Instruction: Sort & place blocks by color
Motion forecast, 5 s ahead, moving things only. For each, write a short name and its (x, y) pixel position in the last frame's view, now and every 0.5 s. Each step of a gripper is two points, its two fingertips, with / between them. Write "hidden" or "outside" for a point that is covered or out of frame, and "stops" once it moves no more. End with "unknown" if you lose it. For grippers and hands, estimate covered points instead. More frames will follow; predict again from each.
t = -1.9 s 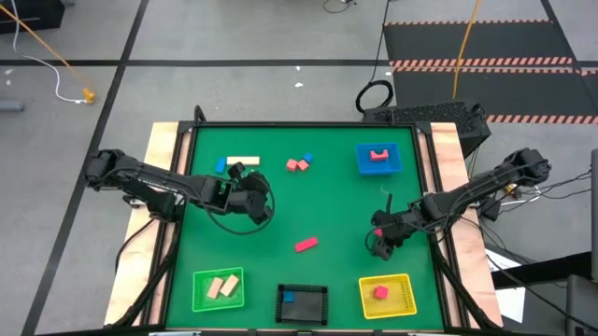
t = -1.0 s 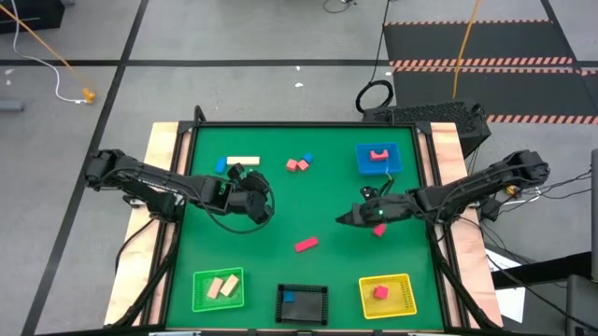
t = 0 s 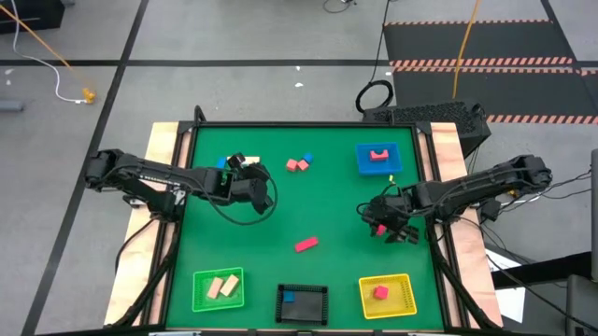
short red block: (379, 229) (379, 229) (379, 229) (377, 226) (369, 230) (366, 258) (392, 279) (388, 286) stops
robot's right gripper: (370, 236)/(382, 242) (367, 230)/(378, 237) (370, 226)/(381, 231) (373, 222)/(378, 224) (358, 223)/(362, 225) (365, 266)/(367, 267) (391, 287)/(394, 285) (384, 284)/(390, 282) (368, 276)/(366, 272) (344, 201)/(349, 192) (346, 173)/(353, 166)

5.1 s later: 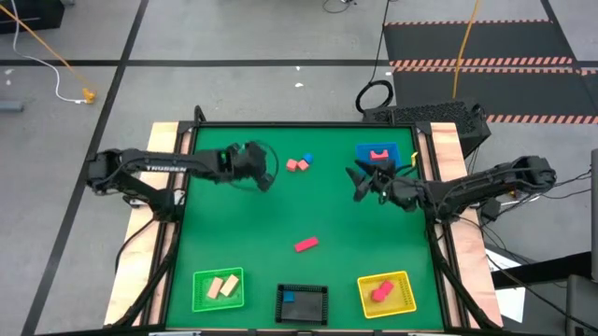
long wooden plank: hidden (243, 161) (243, 161) hidden (243, 161) (244, 162) (245, 164) (250, 168) (269, 179) (274, 226) (238, 272)
robot's left gripper: (261, 162)/(265, 166) (243, 149)/(249, 151) (239, 149)/(245, 152) (247, 158)/(250, 164) (251, 157)/(253, 163) (249, 155)/(252, 167) (250, 156)/(253, 167) (254, 162)/(257, 167) (277, 173)/(279, 179) (282, 221)/(283, 228) (246, 270)/(248, 277)
robot's right gripper: (348, 166)/(355, 160) (351, 154)/(360, 148) stops

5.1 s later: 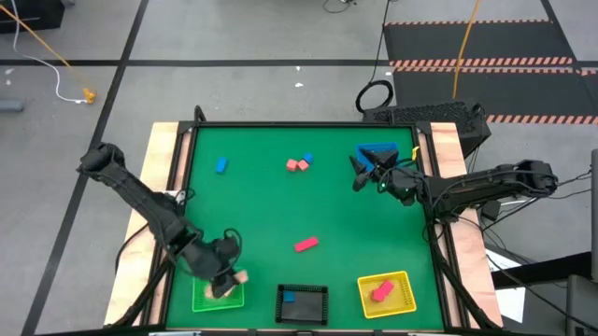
long wooden plank: (231, 281) (222, 285) (219, 289) stops
long red block: (306, 245) (306, 245) (306, 245) (306, 245) (306, 245) (307, 242) (311, 236) (315, 230) (318, 222) (320, 209) (323, 206)
robot's left gripper: (237, 276)/(239, 282) (222, 280)/(225, 288) (231, 273)/(237, 284) (270, 231)/(274, 245) (297, 232)/(300, 246) (302, 237)/(305, 253) (302, 240)/(305, 253) (308, 237)/(308, 243) (317, 214)/(319, 221) (319, 201)/(321, 207) (322, 203)/(323, 209)
robot's right gripper: (351, 154)/(360, 148) (351, 154)/(360, 148) (351, 154)/(360, 148) (351, 154)/(360, 148) (351, 154)/(360, 148) (351, 154)/(360, 148) (351, 154)/(360, 148) (351, 154)/(360, 148) (351, 152)/(360, 147) (337, 187)/(338, 185) (334, 201)/(337, 200)

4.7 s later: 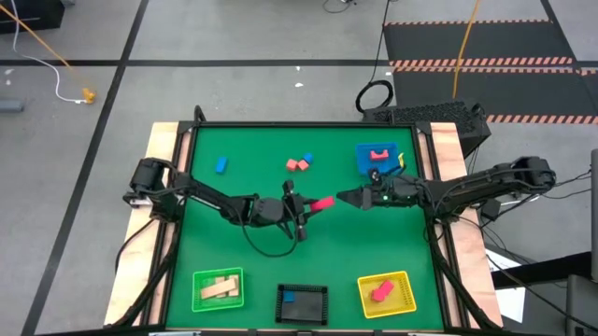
long red block: (321, 204) (324, 207) (324, 206) (323, 206) (323, 206) (335, 204) (347, 231) (358, 272) (382, 295) (382, 300) (376, 298)
robot's left gripper: (319, 202)/(321, 209) (322, 205)/(323, 212) (323, 203)/(324, 210) (321, 204)/(323, 211) (321, 202)/(323, 210) (323, 203)/(325, 212) (314, 201)/(317, 209) (308, 190)/(311, 198) (304, 189)/(307, 196) (302, 182)/(306, 190) (295, 163)/(301, 169)
robot's right gripper: (337, 194)/(338, 192) (332, 201)/(334, 200) (327, 201)/(328, 200) (327, 202)/(327, 202) (327, 203)/(327, 202) (339, 201)/(339, 201) (353, 226)/(353, 226) (366, 266)/(366, 265) (387, 292)/(388, 291) (386, 291)/(389, 290) (370, 279)/(370, 276)

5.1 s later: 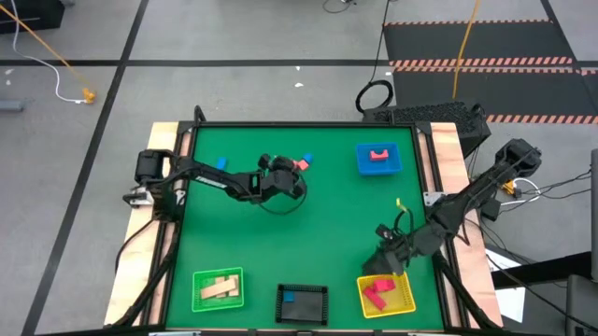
salmon pink cube: (292, 165) (292, 165) (292, 165) (292, 165) (292, 165) (294, 166) (294, 167) (299, 180) (312, 213) (319, 220) (319, 219)
robot's left gripper: (293, 161)/(299, 166) (290, 161)/(297, 165) (292, 171)/(298, 175) (286, 162)/(298, 169) (282, 156)/(297, 164) (286, 161)/(300, 169) (289, 163)/(294, 166) (293, 171)/(299, 175) (315, 206)/(317, 215) (323, 215)/(323, 225) (323, 214)/(324, 223)
robot's right gripper: (365, 273)/(363, 268) (352, 252)/(348, 241) (352, 252)/(348, 241) (352, 252)/(348, 241) (352, 252)/(348, 241) (352, 252)/(348, 241) (352, 252)/(348, 241) (352, 252)/(348, 241) (352, 252)/(348, 241) (347, 233)/(346, 222) (340, 210)/(342, 206)

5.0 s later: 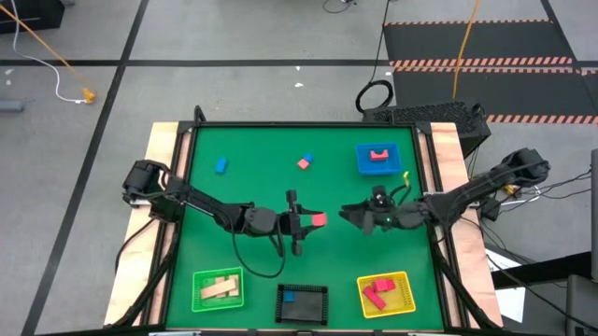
salmon pink cube: (319, 219) (319, 216) (318, 211) (319, 207) (334, 191) (349, 175) (373, 162) (371, 161) hidden hidden (369, 161)
robot's left gripper: (323, 214)/(324, 223) (323, 213)/(324, 222) (323, 203)/(325, 213) (321, 204)/(323, 214) (320, 198)/(323, 211) (316, 191)/(321, 207) (311, 182)/(318, 194) (303, 180)/(310, 191) (299, 182)/(307, 193) (292, 196)/(298, 208) (287, 202)/(292, 216)
robot's right gripper: (340, 210)/(342, 206) (325, 208)/(326, 205) (313, 213)/(313, 210) (311, 207)/(312, 205) (313, 205)/(314, 203) (340, 174)/(344, 172) (370, 159)/(377, 157) (373, 154)/(382, 151) (349, 152)/(358, 149) (324, 157)/(332, 152) (307, 156)/(316, 151)

